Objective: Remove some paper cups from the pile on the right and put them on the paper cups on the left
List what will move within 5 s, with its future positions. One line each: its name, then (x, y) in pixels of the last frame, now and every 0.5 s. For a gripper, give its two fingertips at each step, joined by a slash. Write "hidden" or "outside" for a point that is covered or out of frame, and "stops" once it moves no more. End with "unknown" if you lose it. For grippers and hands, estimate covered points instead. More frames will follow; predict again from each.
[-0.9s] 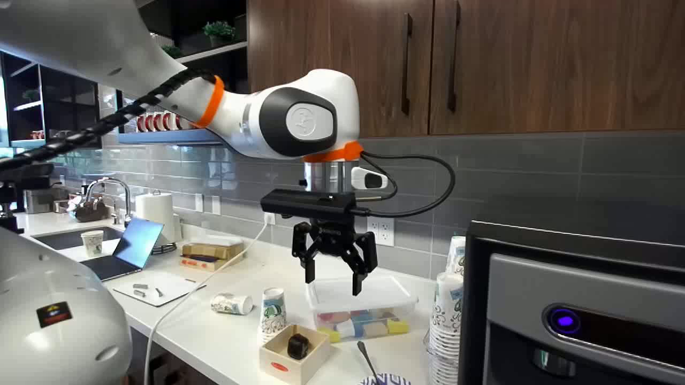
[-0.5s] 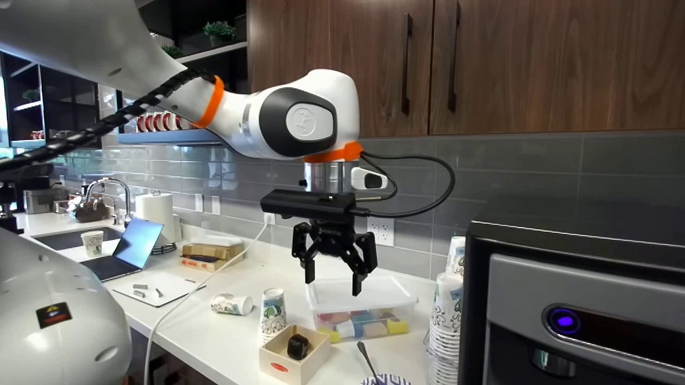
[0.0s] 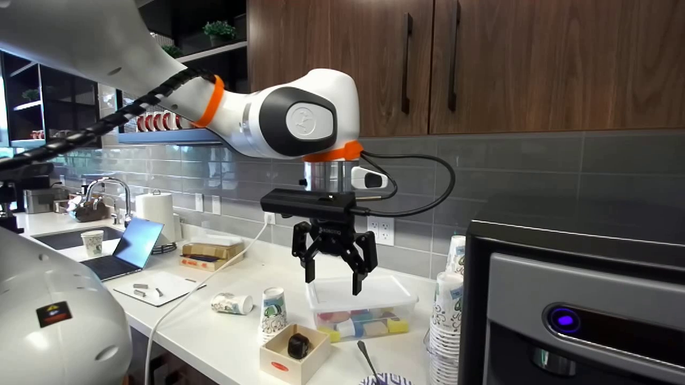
patterned paper cups: (449, 304) (449, 304) (449, 304) (449, 304) (449, 304) (449, 304) (449, 304) (449, 304) (447, 303) (447, 287) (419, 273)
gripper: (356, 293)/(312, 282) (362, 287)/(320, 280) (391, 269)/(353, 271) (426, 262)/(391, 269) (443, 266)/(410, 276) (448, 269)/(417, 278) (448, 279)/(431, 283) (442, 279)/(438, 279) (435, 279)/(433, 279) (437, 260)/(435, 260) (428, 244)/(426, 244)

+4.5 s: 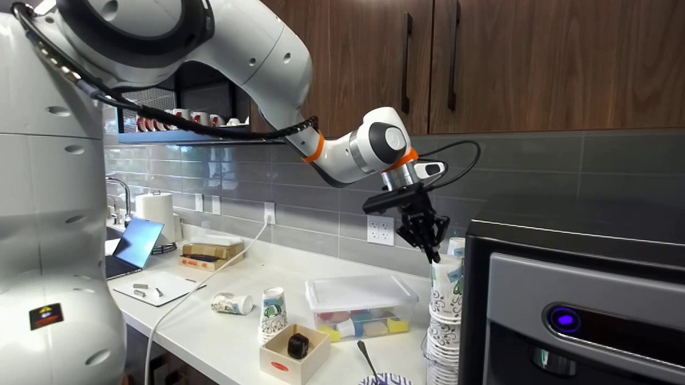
patterned paper cups: (448, 288) (420, 274) (392, 261) (364, 249) (336, 259) (312, 264) (294, 265) (287, 267) (280, 268) (273, 270) (273, 283)
gripper: (437, 261)/(435, 262) (429, 245)/(427, 245) (391, 226)/(389, 226) (353, 225)/(351, 226) (326, 237)/(324, 237) (304, 244)/(302, 245) (286, 247)/(285, 248) (278, 244)/(276, 245) (270, 248)/(269, 249) stops

